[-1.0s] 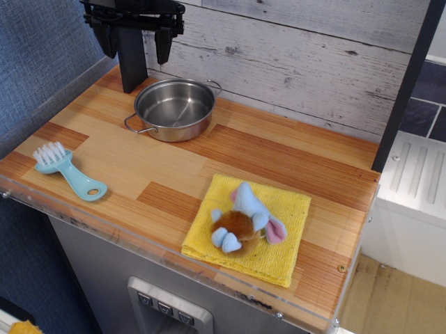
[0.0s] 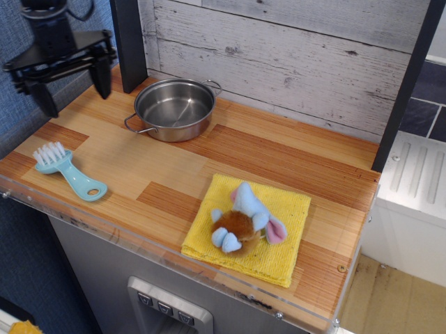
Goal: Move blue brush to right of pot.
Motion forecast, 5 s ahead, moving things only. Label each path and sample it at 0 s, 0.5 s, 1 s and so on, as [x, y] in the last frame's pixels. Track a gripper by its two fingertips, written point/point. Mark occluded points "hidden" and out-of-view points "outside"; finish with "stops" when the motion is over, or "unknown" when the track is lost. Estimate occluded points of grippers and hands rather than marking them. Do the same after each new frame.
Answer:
light blue brush: [68, 170] [68, 170] [68, 170] [68, 168] [74, 164] [80, 161] [97, 127] [159, 96] [242, 111] [252, 133] [242, 133]
black robot gripper: [54, 117]/[105, 98] [57, 161]/[108, 141] [55, 193]/[107, 175] [57, 189]/[102, 172] [67, 185]/[99, 172] [73, 181]/[97, 172] [93, 149]/[116, 139] [152, 116]/[176, 106] [231, 127]/[256, 119] [240, 146]/[266, 142] [232, 147]/[256, 143]

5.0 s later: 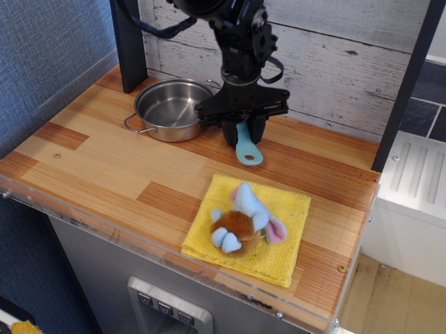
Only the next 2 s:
black robot gripper: [232, 147]/[256, 143] [231, 149]/[257, 144] [224, 150]/[269, 143] [211, 136]/[259, 128] [198, 106]/[250, 95]

